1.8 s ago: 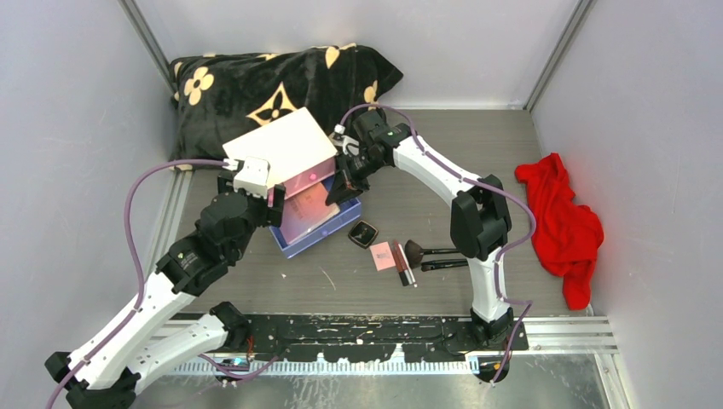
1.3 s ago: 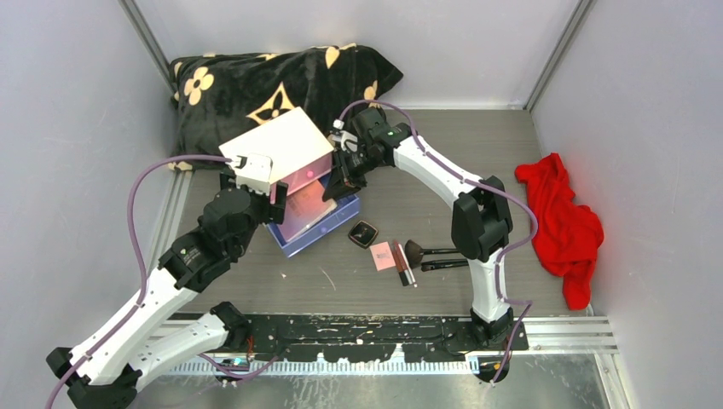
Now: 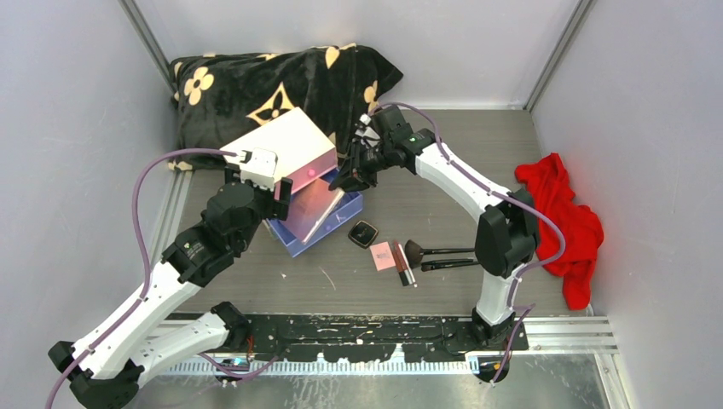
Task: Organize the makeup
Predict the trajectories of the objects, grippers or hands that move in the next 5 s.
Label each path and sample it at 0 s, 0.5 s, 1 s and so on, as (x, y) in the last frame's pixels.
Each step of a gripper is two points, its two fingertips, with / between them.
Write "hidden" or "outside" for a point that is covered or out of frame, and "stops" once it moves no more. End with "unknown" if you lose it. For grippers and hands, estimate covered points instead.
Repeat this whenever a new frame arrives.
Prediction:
pink-orange gradient palette: (312, 209) (316, 210) (320, 212) (326, 209) (337, 202) (346, 200) (341, 195) (347, 197) (351, 194) (349, 195) (344, 209)
robot's left gripper: (253, 178)/(286, 187) (256, 179)/(288, 189) (257, 179)/(289, 188) (258, 179)/(290, 189) (257, 179)/(289, 188) (258, 181)/(289, 190) (250, 184)/(281, 193) (253, 186)/(282, 195) (252, 188)/(281, 197) (255, 189)/(283, 199) (256, 195)/(283, 206)
robot's right gripper: (330, 189)/(333, 191) (347, 197)/(350, 198) (347, 205)/(350, 206) (351, 201)/(354, 202) (365, 196)/(368, 196) (370, 199)/(373, 200) (367, 199)/(370, 199) (388, 197)/(390, 198) (362, 213)/(365, 214) (381, 202)/(382, 204) (362, 225)/(363, 227)

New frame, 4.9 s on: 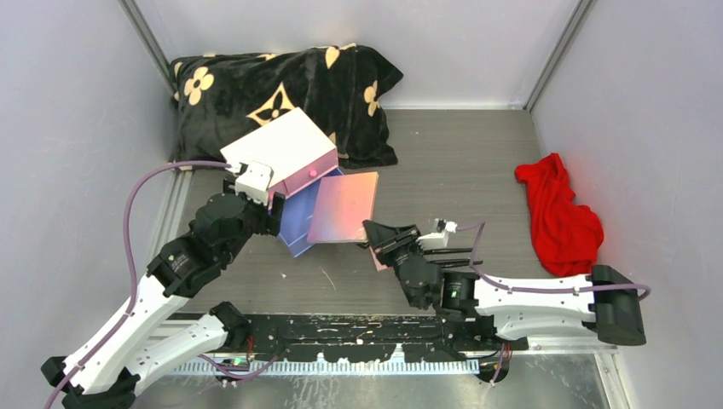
pink-orange gradient palette: (342, 209) (348, 208) (342, 206) (335, 203) (328, 201) stops
robot's left gripper: (254, 193)/(282, 203) (259, 201)/(285, 211) (266, 199)/(293, 212) (264, 199)/(292, 212) (259, 198)/(287, 210) (257, 197)/(285, 209) (257, 194)/(285, 206) (263, 195)/(291, 206) (271, 197)/(298, 208) (278, 195)/(304, 207) (278, 193)/(305, 204)
robot's right gripper: (365, 221)/(367, 224) (368, 224)/(369, 227) (361, 223)/(363, 226) (345, 224)/(349, 226) (324, 213)/(329, 217) (308, 202)/(331, 222) (347, 203)/(380, 219) (392, 219)/(432, 225) (397, 238)/(437, 224) (407, 217)/(447, 197) (434, 172)/(483, 150)

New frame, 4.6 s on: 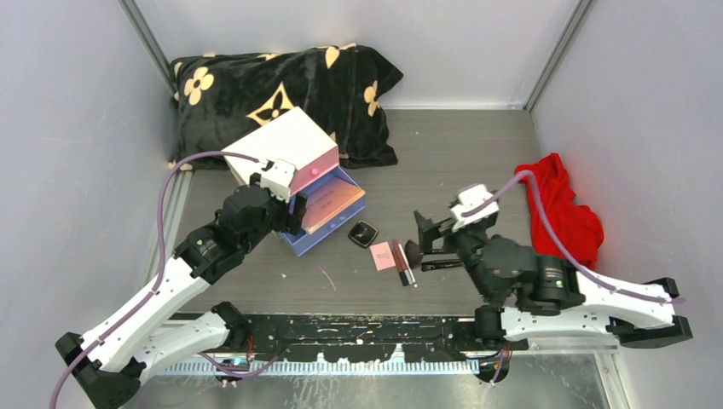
robot's right gripper: (415, 211)/(456, 192) (425, 173)/(473, 147) (472, 165)/(519, 133) (499, 141)/(555, 108) (551, 142)/(563, 110) (457, 194)/(493, 140) (451, 161)/(506, 98) (444, 143)/(517, 92) (497, 91)/(554, 73) (341, 235)/(374, 185) (377, 181)/(412, 154)

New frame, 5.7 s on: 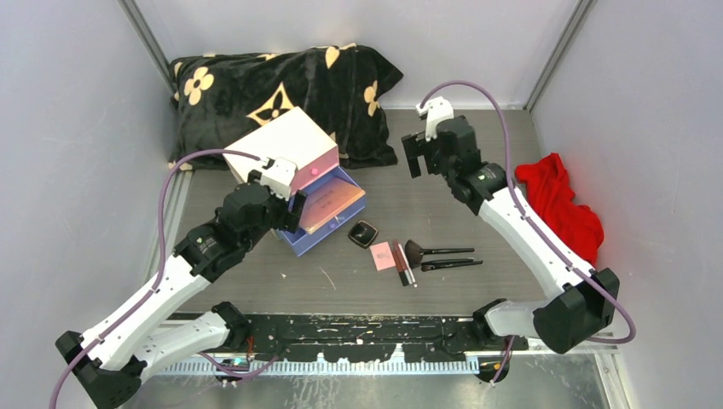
robot's right gripper: (415, 157)/(449, 144) (385, 152)/(409, 134) (365, 182)/(376, 168) (356, 203)/(368, 189) (351, 204)/(365, 190) (339, 196)/(352, 183) (357, 194)/(375, 179) (390, 245)/(405, 235) (379, 258)/(394, 249) (372, 260)/(390, 252) (371, 257)/(395, 248)

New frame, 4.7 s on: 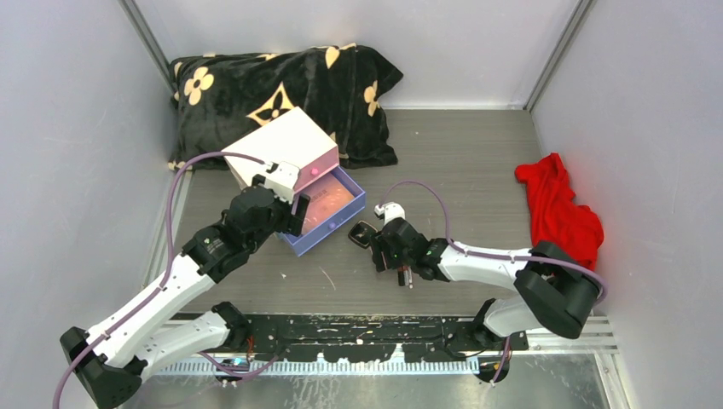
small pink square compact: (383, 256) (383, 258) (381, 258) (382, 258) hidden hidden hidden (328, 200) stops
robot's right gripper: (375, 258)/(394, 250) (370, 258)/(397, 248) (365, 259)/(392, 248) (372, 253)/(388, 248) (378, 248)/(395, 242) (343, 204)/(362, 196) (318, 194)/(336, 185) (320, 196)/(344, 184) (351, 186)/(380, 174) (369, 242)/(395, 222) (361, 242)/(385, 223)

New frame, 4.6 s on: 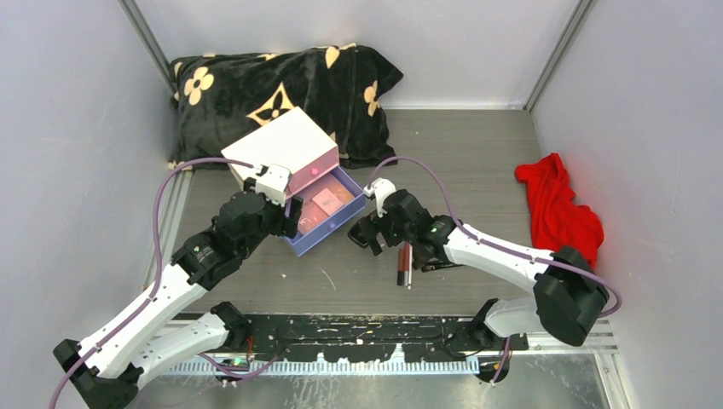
black square compact: (363, 234) (363, 234) (363, 234) (363, 234) (362, 222) (355, 206) (331, 200) (316, 196) (315, 203) (314, 210) (314, 210)
robot's left gripper: (272, 198)/(300, 209) (272, 197)/(300, 209) (272, 197)/(300, 209) (273, 198)/(301, 209) (273, 198)/(301, 209) (270, 196)/(299, 207) (261, 185)/(292, 197) (254, 179)/(289, 191) (257, 179)/(295, 193) (255, 169)/(293, 178) (267, 154)/(301, 162)
robot's right gripper: (368, 240)/(393, 221) (361, 246)/(384, 226) (358, 245)/(380, 226) (357, 242)/(374, 227) (369, 247)/(385, 232) (351, 212)/(370, 194) (329, 210)/(346, 193) (311, 208)/(327, 192) (305, 215)/(326, 193) (317, 204)/(340, 180) (336, 221)/(357, 199)

